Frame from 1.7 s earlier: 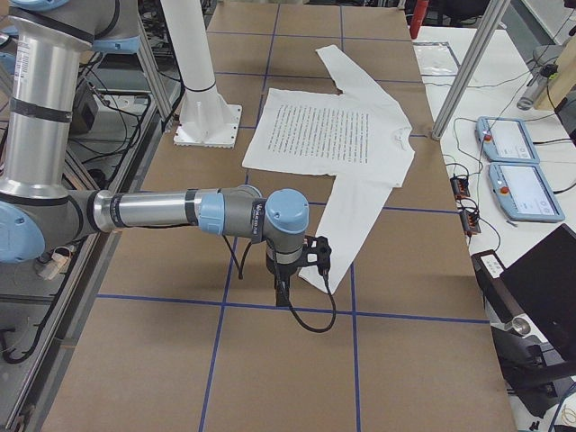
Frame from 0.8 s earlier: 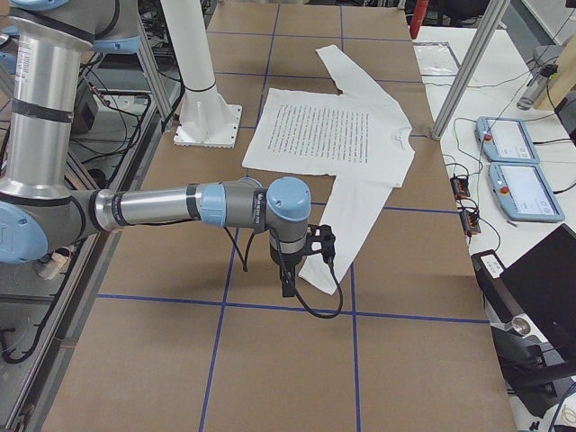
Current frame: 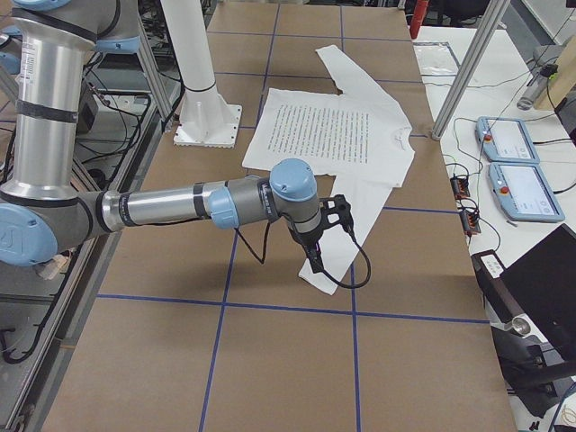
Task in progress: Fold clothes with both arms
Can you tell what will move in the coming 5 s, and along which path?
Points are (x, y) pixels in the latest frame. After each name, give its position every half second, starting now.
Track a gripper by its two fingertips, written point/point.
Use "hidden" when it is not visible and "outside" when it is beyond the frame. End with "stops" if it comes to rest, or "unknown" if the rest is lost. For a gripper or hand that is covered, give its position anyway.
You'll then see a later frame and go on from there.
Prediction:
white long-sleeved printed shirt: (340, 149) (340, 149) (340, 149) (340, 149) (340, 149) (340, 149) (340, 148) (340, 146) (339, 142) (338, 136) (337, 134)
robot's right gripper: (311, 239)/(319, 268) (323, 248)/(325, 276) (321, 257)/(320, 280) (315, 262)/(314, 281) (310, 266)/(309, 283) (307, 272)/(307, 281) (311, 268)/(311, 269) (331, 231)/(331, 231) (362, 160)/(362, 161) (375, 104)/(375, 104) (371, 87)/(371, 87)

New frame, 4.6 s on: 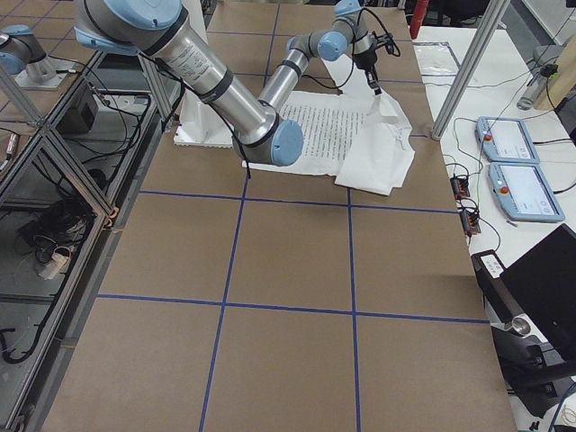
robot's left gripper: outside outside outside outside outside (336, 9)/(329, 16) (327, 32)/(320, 39) (323, 42)/(315, 49) (322, 47)/(316, 52) (320, 50)/(315, 55) (319, 52)/(317, 54)
robot's right gripper: (378, 95)/(378, 95) (366, 86)/(366, 86) (355, 77)/(355, 78) (359, 71)/(359, 81) (376, 85)/(378, 98) (375, 134)/(385, 151) (362, 163)/(374, 183) (359, 166)/(371, 186) (358, 169)/(370, 189) stops

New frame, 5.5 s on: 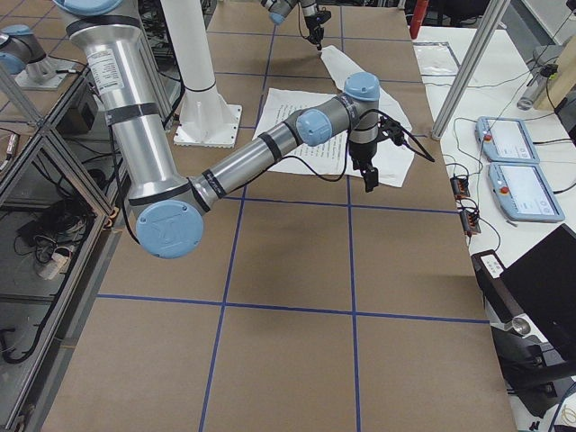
robot's left gripper: (320, 52)/(320, 52) (337, 42)/(337, 42) (365, 45)/(365, 45) (369, 73)/(368, 73) (347, 109)/(347, 109) (334, 132)/(333, 133) (353, 98)/(346, 105) (369, 40)/(357, 50) (364, 15)/(350, 25) (363, 13)/(349, 23) (361, 11)/(347, 21)
robot's right gripper: (357, 170)/(369, 190) (357, 170)/(369, 190) (358, 169)/(370, 189) (358, 169)/(370, 190) (359, 169)/(370, 190) (359, 171)/(370, 191) (359, 151)/(366, 170) (353, 131)/(356, 147) (355, 119)/(356, 133) (349, 123)/(349, 134) (348, 130)/(349, 138)

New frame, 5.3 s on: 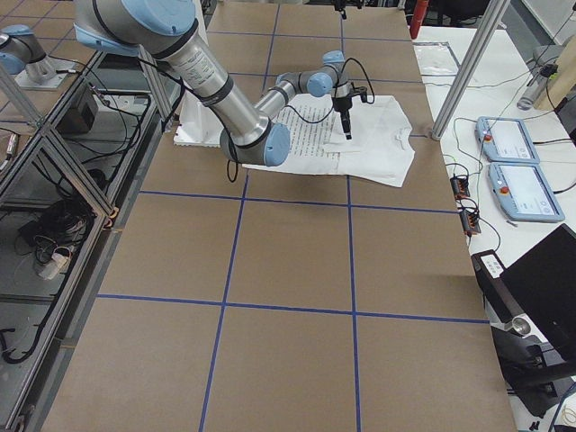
robot's left gripper: (359, 11)/(345, 21) (359, 12)/(345, 22) (357, 13)/(343, 22) (356, 13)/(343, 22) (356, 13)/(343, 22) (356, 13)/(343, 22) (356, 13)/(343, 23) (356, 13)/(343, 23) (356, 13)/(343, 23) (355, 14)/(343, 23) (342, 30)/(332, 38)
robot's right gripper: (349, 131)/(349, 139) (342, 132)/(343, 139) (343, 134)/(344, 140) (345, 136)/(346, 142) (344, 138)/(345, 142) (345, 140)/(345, 140) (349, 144)/(349, 144) (345, 158)/(345, 158) (345, 164)/(345, 164) (347, 148)/(349, 155) (321, 125)/(322, 140)

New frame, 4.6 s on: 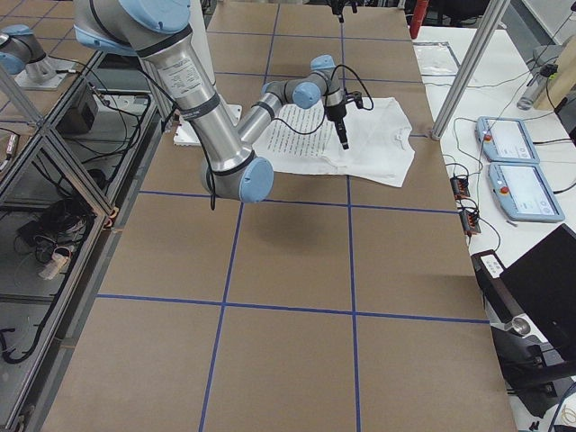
robot's left gripper: (354, 16)/(342, 25) (334, 36)/(325, 44) (300, 59)/(293, 67) (277, 76)/(273, 86) (273, 83)/(270, 92) (273, 87)/(270, 96) (273, 89)/(271, 96) (273, 90)/(272, 96) (273, 92)/(272, 95) (273, 90)/(273, 90) (272, 87)/(272, 87)
robot's right gripper: (343, 139)/(346, 148) (312, 124)/(311, 139) (282, 125)/(279, 141) (278, 127)/(274, 143) (277, 127)/(274, 143) (276, 128)/(273, 143) (276, 128)/(273, 144) (276, 128)/(272, 144) (275, 128)/(272, 144) (271, 134)/(267, 150) (256, 150)/(252, 163)

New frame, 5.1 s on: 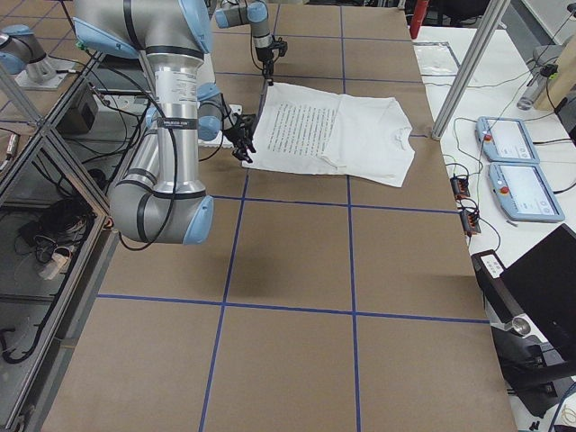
white long-sleeved printed shirt: (333, 136) (333, 136) (332, 135) (332, 135) (327, 132) (322, 128) (316, 124) (323, 123) (329, 124) (329, 127) (330, 129)
robot's left gripper: (272, 87)/(272, 87) (272, 86)/(272, 86) (272, 86)/(272, 86) (272, 85)/(272, 85) (270, 81)/(270, 81) (256, 53)/(256, 54) (264, 46)/(264, 46) (307, 43)/(307, 43) (334, 57)/(334, 57) (350, 79)/(350, 79) (354, 86)/(354, 86)
robot's right gripper: (255, 152)/(252, 163) (248, 159)/(246, 168) (247, 161)/(245, 169) (246, 164)/(245, 166) (250, 154)/(250, 154) (237, 126)/(237, 126) (247, 115)/(247, 115) (283, 109)/(283, 109) (328, 118)/(328, 118) (351, 138)/(351, 138) (357, 149)/(357, 149)

